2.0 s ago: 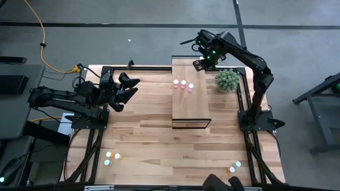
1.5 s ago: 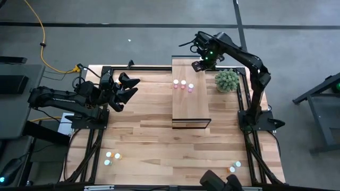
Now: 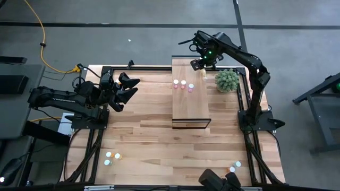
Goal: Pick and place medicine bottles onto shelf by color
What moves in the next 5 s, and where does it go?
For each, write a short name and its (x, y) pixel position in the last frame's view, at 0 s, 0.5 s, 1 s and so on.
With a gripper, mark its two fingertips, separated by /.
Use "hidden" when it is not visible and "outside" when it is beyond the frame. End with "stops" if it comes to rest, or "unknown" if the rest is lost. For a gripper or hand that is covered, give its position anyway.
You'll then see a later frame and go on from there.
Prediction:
yellow bottle with white cap: (205, 75) hidden hidden hidden hidden hidden hidden hidden (180, 105) (182, 108) (181, 106)
robot's left gripper: (140, 80)/(138, 88) (140, 80)/(138, 88) (140, 80)/(138, 88) (140, 80)/(138, 88) (140, 80)/(138, 88) (142, 80)/(140, 87) (160, 81)/(161, 91) (176, 92)/(176, 93) (182, 101)/(182, 101) (180, 105)/(180, 105) (179, 107)/(179, 107)
robot's right gripper: (200, 69)/(206, 67) (206, 77)/(212, 74) (202, 78)/(208, 76) (201, 79)/(207, 78) (204, 80)/(207, 79) (204, 77)/(206, 76) (193, 99)/(194, 96) (187, 112)/(188, 108) (184, 113)/(185, 110) (185, 112)/(185, 108) (184, 108)/(184, 105)

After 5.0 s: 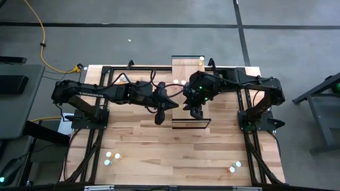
yellow bottle with white cap: (181, 106) (185, 96) (187, 90) (187, 90) (185, 92) (183, 93) (185, 90) (190, 88) hidden hidden (193, 62)
robot's left gripper: (179, 107)/(179, 107) (179, 109)/(179, 109) (168, 79)/(168, 79) (180, 90)/(180, 90) (181, 89)/(181, 89) (181, 95)/(181, 95) (182, 95)/(182, 95) (163, 78)/(163, 78) (152, 75)/(152, 75) (155, 77)/(155, 77) (155, 77)/(155, 77)
robot's right gripper: (184, 108)/(184, 105) (185, 102)/(186, 99) (194, 86)/(195, 82) (189, 95)/(190, 92) (187, 96)/(188, 93) (186, 96)/(187, 92) (183, 94)/(184, 91) (190, 75)/(191, 72) (191, 61)/(194, 59) stops

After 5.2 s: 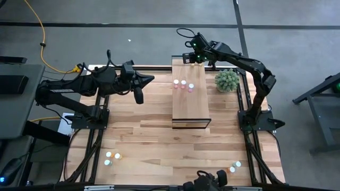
robot's left gripper: (155, 77)/(155, 77) (155, 77)/(155, 77) (155, 77)/(155, 77) (155, 79)/(155, 79) (147, 84)/(147, 84) (145, 84)/(145, 84) (145, 81)/(145, 87) (137, 112)/(135, 123) (118, 144)/(117, 156) (120, 149)/(119, 161) (120, 150)/(119, 162)
robot's right gripper: (190, 60)/(194, 59) (190, 61)/(195, 60) (187, 54)/(193, 53) (189, 52)/(194, 48) (197, 83)/(197, 77) (205, 89)/(203, 82) (204, 89)/(202, 82) (203, 88)/(202, 81) (203, 90)/(202, 83) (202, 92)/(201, 86) (202, 92)/(201, 86)

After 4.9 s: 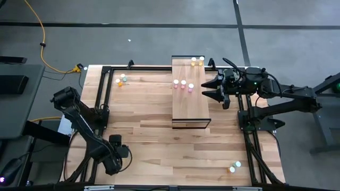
yellow bottle with white cap: hidden hidden hidden hidden hidden hidden hidden hidden (134, 132) (141, 111) (152, 75)
robot's left gripper: (120, 150)/(119, 161) (118, 153)/(117, 162) (117, 152)/(117, 159) (120, 153)/(119, 160) (121, 153)/(121, 160) (120, 154)/(120, 161) (120, 154)/(119, 160) (120, 155)/(119, 159) (127, 141)/(126, 146) (144, 107)/(144, 111) (152, 73)/(154, 77)

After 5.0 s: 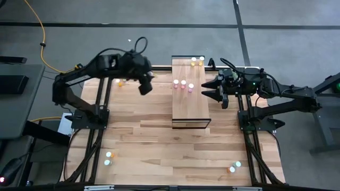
yellow bottle with white cap: (152, 75) (168, 69) (169, 70) (171, 69) (172, 68) (173, 65) (175, 61) (177, 59) (177, 59) (180, 62) (181, 62)
robot's left gripper: (152, 73)/(154, 77) (167, 67)/(168, 71) (167, 67)/(169, 70) (168, 67)/(170, 70) (170, 66)/(172, 69) (173, 63)/(175, 66) (176, 57)/(179, 60) (182, 57)/(184, 60) (179, 55)/(181, 58) (183, 61)/(185, 63) (184, 57)/(186, 60)
robot's right gripper: (202, 92)/(201, 86) (201, 81)/(203, 76) (195, 76)/(198, 72) (196, 70)/(197, 70) (183, 71)/(183, 71) (179, 65)/(179, 65) (179, 65)/(179, 65) (179, 64)/(179, 64) (185, 61)/(185, 61) (194, 61)/(194, 61) (194, 62)/(194, 62)

